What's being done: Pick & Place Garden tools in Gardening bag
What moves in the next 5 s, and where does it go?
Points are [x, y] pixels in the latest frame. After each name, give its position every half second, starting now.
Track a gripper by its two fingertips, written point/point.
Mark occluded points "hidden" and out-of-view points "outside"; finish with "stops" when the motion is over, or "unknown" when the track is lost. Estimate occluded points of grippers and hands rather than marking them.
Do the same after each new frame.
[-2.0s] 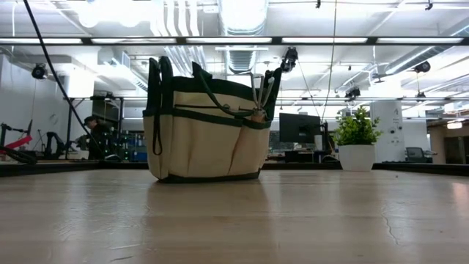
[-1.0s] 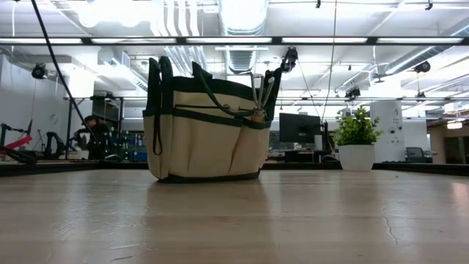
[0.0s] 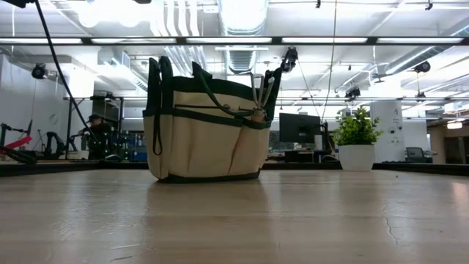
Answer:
beige and green gardening bag: [208, 129] [208, 129] [208, 129] [208, 129] [208, 130] [209, 130] [209, 130] [201, 127] [230, 139] [242, 143] [240, 143]
wooden-handled hand rake: hidden hidden hidden [191, 40] [189, 62] [187, 84] [189, 145] [200, 175] [202, 180] stops
green-handled pruning shears: [160, 99] [160, 99] [160, 99] [160, 99] [161, 100] [162, 100] [161, 99] [143, 96] [149, 150] [153, 170] [154, 169]
wooden-handled hand cultivator: [258, 114] [258, 114] [258, 114] [258, 114] [260, 117] [261, 119] [262, 120] [247, 121] [261, 158] [268, 172] [266, 171]
dark-handled garden snips: [270, 103] [270, 103] [270, 103] [271, 103] [272, 104] [273, 105] [273, 106] [271, 101] [333, 150] [355, 168] hidden
robot's right gripper: outside outside outside [182, 44]/[187, 46] [190, 56]/[194, 55] [190, 84]/[198, 82] [194, 85]/[206, 86] [171, 55]/[180, 58] [203, 61]/[213, 56] [220, 48]/[224, 44] [300, 102]/[291, 93]

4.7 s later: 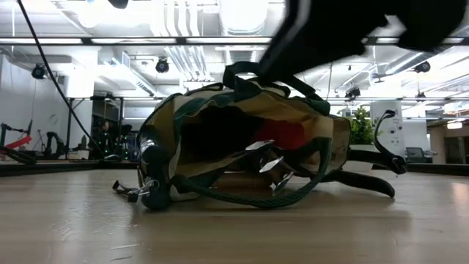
beige and green gardening bag: [242, 143] [239, 143] [237, 142] [233, 141] [225, 136] [214, 127] [211, 114] [218, 97] [230, 100] [229, 108] [227, 111]
wooden-handled hand rake: [202, 180] [200, 180] [199, 180] [196, 180] [188, 180] [180, 180] [174, 180] stops
green-handled pruning shears: [153, 169] [154, 169] [156, 168] [153, 167] [135, 167] [176, 158] [216, 139] [234, 111] [232, 124] [201, 139] [188, 143]
wooden-handled hand cultivator: [268, 172] [264, 170] [260, 168] [253, 165] [235, 155] [254, 142] [272, 129] [275, 115] [277, 120] [274, 114] [272, 108]
dark-handled garden snips: [355, 168] hidden hidden hidden [315, 170] [319, 147] [325, 122] [332, 101] [328, 100] [327, 95] [326, 92]
robot's left gripper: outside outside outside outside outside outside outside [194, 9]/outside [200, 14]/[196, 0] [211, 9]/[204, 1] [221, 25]/[221, 25]
robot's right gripper: [259, 78]/[255, 70] [307, 153]/[299, 138] [289, 170]/[287, 153] [266, 161]/[267, 153] [252, 153]/[252, 153] [239, 117]/[239, 117] [245, 102]/[245, 102] [250, 72]/[250, 72] [260, 67]/[260, 67] [254, 72]/[254, 72] [250, 70]/[250, 70]

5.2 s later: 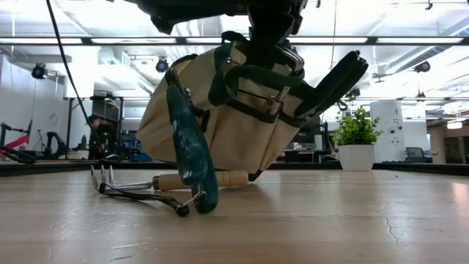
beige and green gardening bag: [227, 111] [219, 110] [211, 108] [219, 112] [239, 115] [252, 114] [246, 116] [252, 124] [251, 124] [247, 123] [241, 124]
green-handled pruning shears: [188, 143] [173, 137] [161, 143] [165, 170] [174, 193] stops
wooden-handled hand cultivator: [272, 108] [259, 105] [238, 92] [236, 86] [241, 87] [242, 88] [237, 88] [245, 92] [255, 94] [264, 95] [264, 96]
dark-handled garden snips: [325, 92] [314, 93] [302, 91] [309, 87] [317, 81] [317, 76] [316, 80] [329, 73] [333, 79] [332, 87] [324, 88]
robot's left gripper: [222, 8]/outside [220, 40]/[231, 27] [220, 47]/[233, 31] [210, 60]/[224, 53] [197, 70]/[214, 70] [198, 74]/[215, 75] [212, 93]/[226, 88] [207, 107]/[215, 105] [202, 108]/[211, 106] [197, 96]/[211, 89] [200, 89]/[213, 84]
robot's right gripper: [248, 71]/[248, 71] [238, 70]/[238, 70] [228, 66]/[228, 66] [234, 66]/[234, 66] [252, 73]/[252, 73] [252, 66]/[252, 66] [251, 61]/[251, 61] [262, 73]/[262, 73] [267, 87]/[267, 87] [273, 90]/[273, 90] [261, 87]/[260, 87]

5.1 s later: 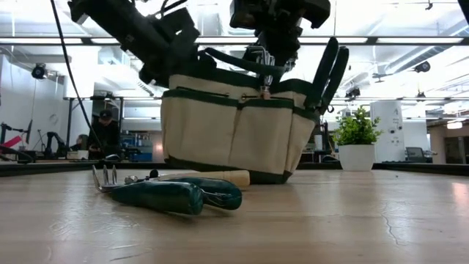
beige and green gardening bag: [240, 124] [238, 125] [233, 126] [229, 126] [227, 125] stops
green-handled pruning shears: [174, 193] [174, 193] [174, 193] [174, 193] [174, 193] [174, 193] [174, 193] [174, 193] [168, 164] [157, 111] [146, 58]
wooden-handled hand cultivator: [265, 96] [250, 98] [245, 100] [239, 101] [231, 102] [228, 103] stops
dark-handled garden snips: [322, 88] [315, 88] [309, 88] [305, 88] [303, 88] stops
robot's left gripper: [197, 91]/[210, 87] [193, 84]/[208, 82] [184, 84]/[202, 82] [182, 65]/[200, 66] [180, 48]/[195, 46] [162, 28]/[152, 18] [153, 59]/[104, 36] [186, 138]/[139, 153] [187, 187]/[153, 206] [191, 193]/[184, 197] [185, 71]/[180, 69]
robot's right gripper: [260, 86]/[260, 86] [252, 86]/[252, 86] [244, 84]/[243, 87] [237, 73]/[234, 80] [226, 43]/[223, 51] [236, 3]/[229, 15] [264, 18]/[256, 29] [275, 42]/[267, 51] [272, 42]/[265, 50] [275, 46]/[270, 51] [297, 45]/[293, 49]

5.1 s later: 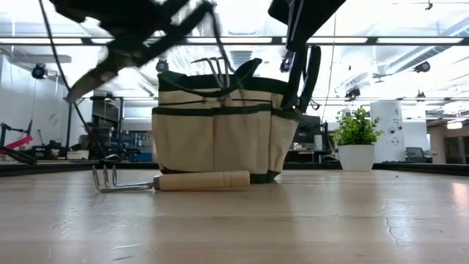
green-handled pruning shears: [143, 44] [133, 37] [130, 36] [152, 52] [170, 52] [174, 55] [178, 57] [178, 57] [178, 58] [177, 59] [175, 60]
robot's left gripper: [170, 28]/[165, 25] outside [135, 7]/[133, 3] [155, 27]/[154, 24] [176, 33]/[176, 29] [184, 40]/[184, 38] stops
robot's right gripper: [298, 45]/[294, 48] [280, 37]/[277, 41] [259, 35]/[257, 38] [255, 36]/[253, 39] [235, 26]/[233, 28] [215, 25]/[214, 27] [198, 8]/[200, 13] [188, 3]/[193, 13] [181, 15]/[186, 24] [181, 19]/[186, 27] [186, 25]/[190, 29]

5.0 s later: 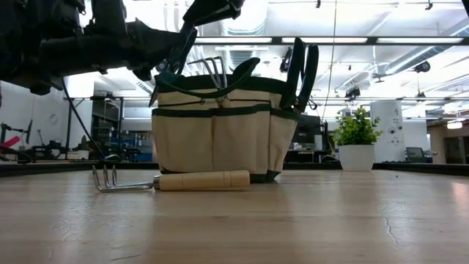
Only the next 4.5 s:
green-handled pruning shears: [175, 60] [175, 48] [175, 48] [176, 48] [176, 48] [176, 48] [175, 48] [171, 43] [169, 54] [162, 72]
robot's left gripper: [183, 37]/[183, 34] [183, 31]/[182, 28] [182, 32]/[182, 29] [182, 31]/[182, 29] [182, 29]/[182, 26] [182, 30]/[182, 27] [177, 27]/[173, 13] [156, 8]/outside outside outside
robot's right gripper: [186, 25]/[190, 29] [192, 34]/[193, 35] [187, 27]/[188, 28] [176, 6]/[178, 13] [175, 9]/[178, 15] [177, 17]/[178, 18] [178, 17]/[179, 17] [176, 8]/[176, 9] [169, 13]/[170, 14] [158, 34]/[159, 34]

